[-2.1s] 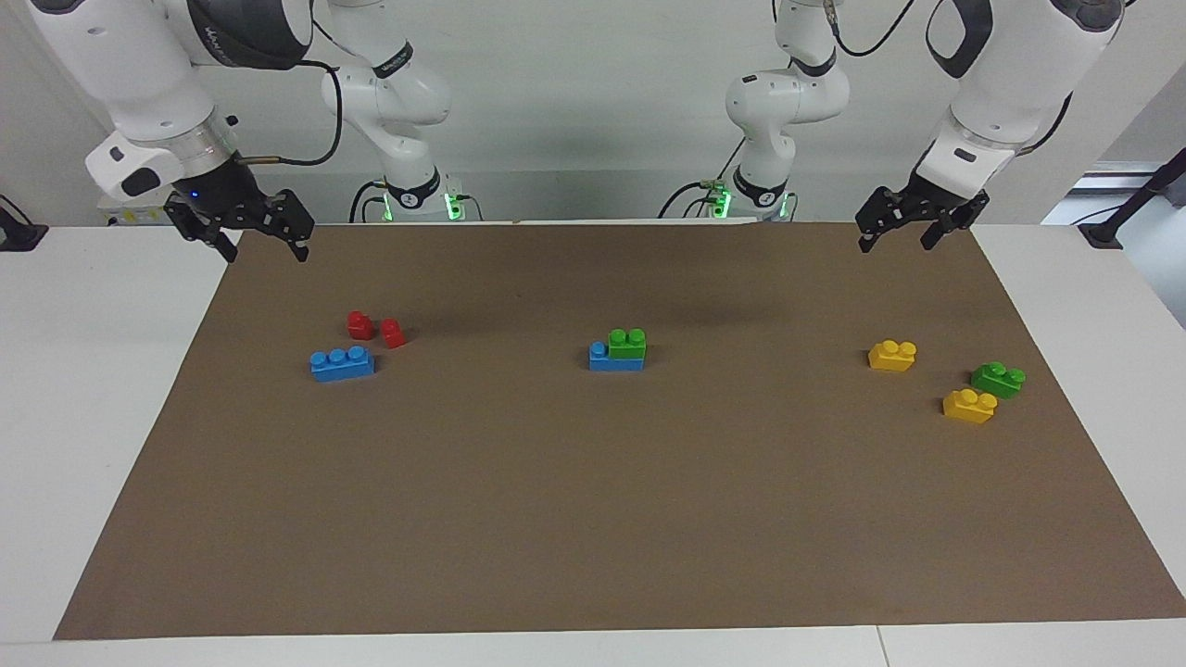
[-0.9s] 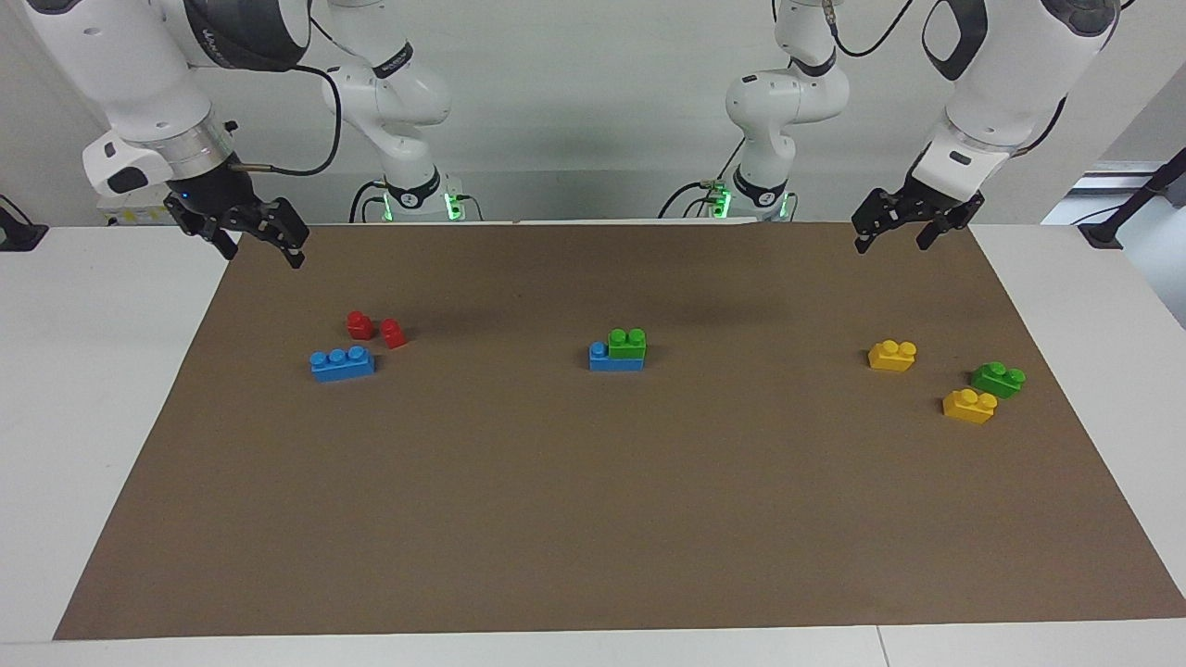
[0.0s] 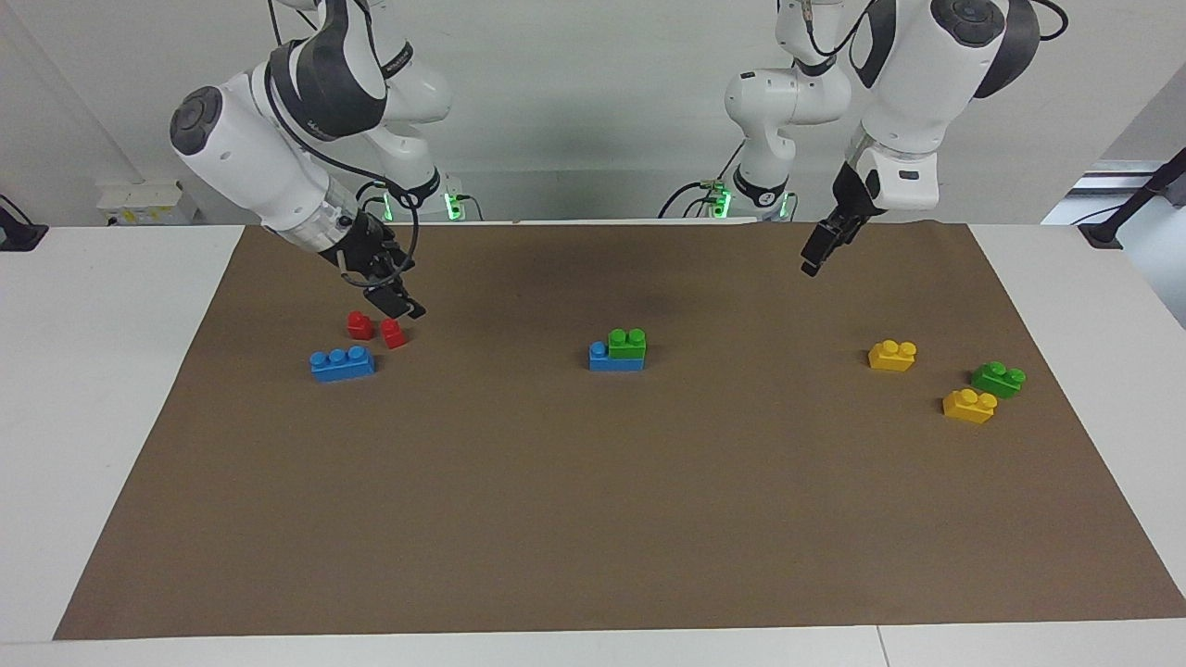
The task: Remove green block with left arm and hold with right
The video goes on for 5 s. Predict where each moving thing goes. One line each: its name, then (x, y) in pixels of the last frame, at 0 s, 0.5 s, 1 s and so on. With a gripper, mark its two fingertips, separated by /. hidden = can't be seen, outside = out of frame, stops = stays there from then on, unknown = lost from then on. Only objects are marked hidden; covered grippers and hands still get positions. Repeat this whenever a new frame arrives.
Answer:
robot's left gripper: (812, 271)/(846, 242) (800, 285)/(815, 246) (783, 300)/(786, 258) (735, 310)/(733, 269) (695, 329)/(682, 289) (668, 339)/(652, 299) (654, 352)/(637, 313) (645, 361)/(629, 324) stops
robot's right gripper: (404, 269)/(415, 311) (472, 283)/(471, 330) (515, 292)/(516, 336) (541, 297)/(543, 339) (568, 300)/(572, 341) (577, 311)/(580, 350) (586, 320)/(590, 358) (592, 328)/(594, 366) stops

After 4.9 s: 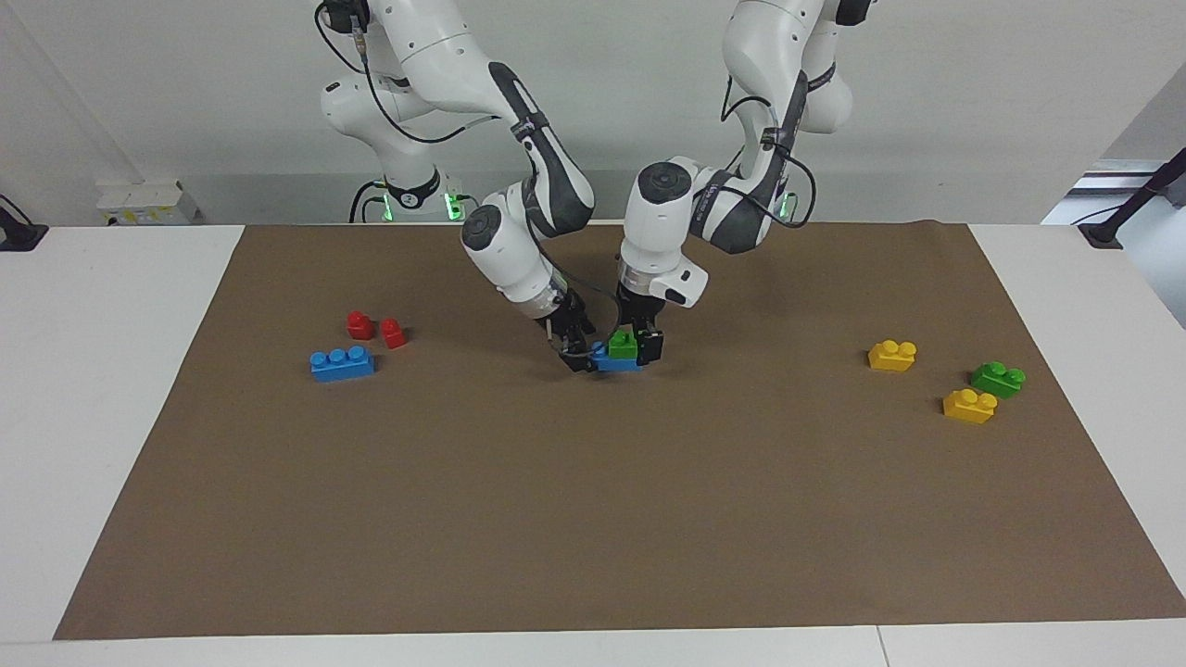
green block: (626, 343) (630, 334) (630, 333) (630, 333) (630, 335) (630, 335) (663, 329) (758, 351) (841, 357) (874, 363) (879, 399)
long blue block: (617, 356) (621, 347) (621, 346) (621, 346) (621, 348) (621, 348) (594, 352) (490, 363) (423, 368) (406, 373) (404, 376)
robot's left gripper: (642, 365)/(626, 328) (642, 365)/(626, 328) (645, 363)/(630, 327) (642, 359)/(632, 330) (635, 351)/(631, 335) (638, 345)/(634, 330) (678, 344)/(672, 329) (772, 368)/(767, 351) (846, 374)/(845, 357) (891, 387)/(892, 372) (882, 415)/(885, 400)
robot's right gripper: (593, 334)/(595, 369) (599, 345)/(600, 359) (601, 344)/(602, 358) (601, 344)/(602, 358) (600, 346)/(600, 360) (599, 346)/(600, 360) (568, 350)/(569, 365) (465, 364)/(466, 380) (403, 370)/(404, 385) (383, 377)/(384, 392) (384, 379)/(385, 394)

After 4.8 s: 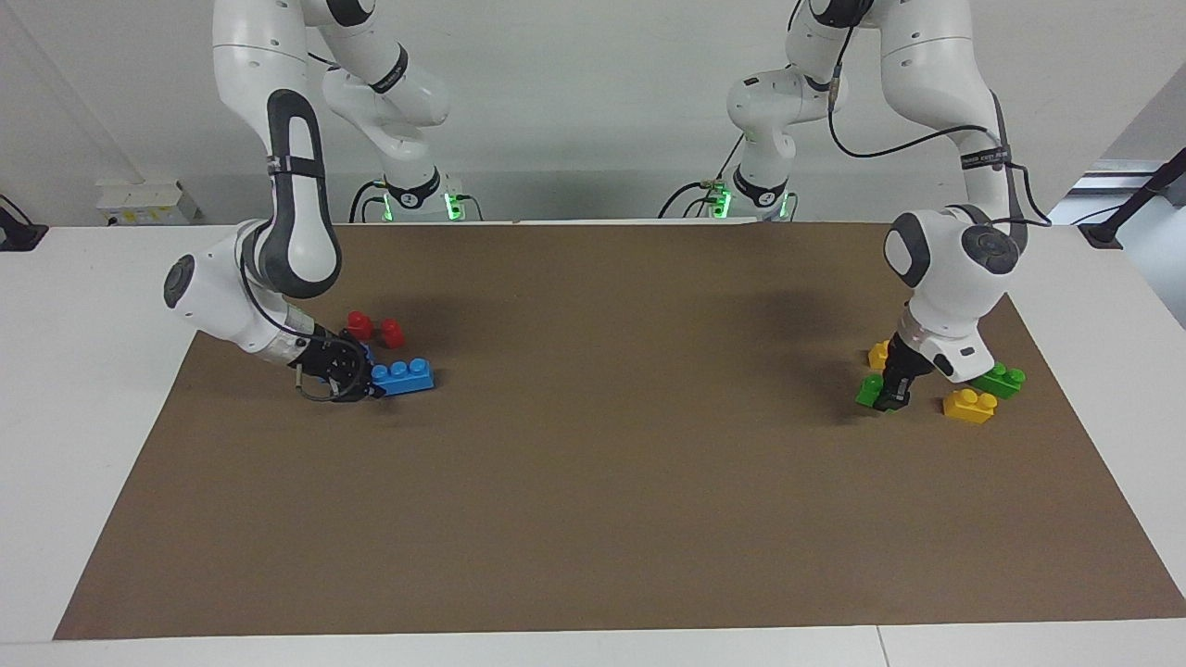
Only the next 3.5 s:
robot's left gripper: (883, 406)/(885, 391) (887, 422)/(890, 407) (884, 431)/(893, 405) (901, 413)/(927, 380) (902, 342)/(950, 324) (870, 285)/(928, 277) (875, 253)/(933, 248) (873, 250)/(931, 246)
robot's right gripper: (384, 379)/(385, 394) (386, 377)/(387, 396) (379, 371)/(379, 405) (374, 357)/(374, 393) (341, 314)/(345, 353) (321, 283)/(344, 315) (270, 255)/(322, 269) (254, 237)/(314, 243)

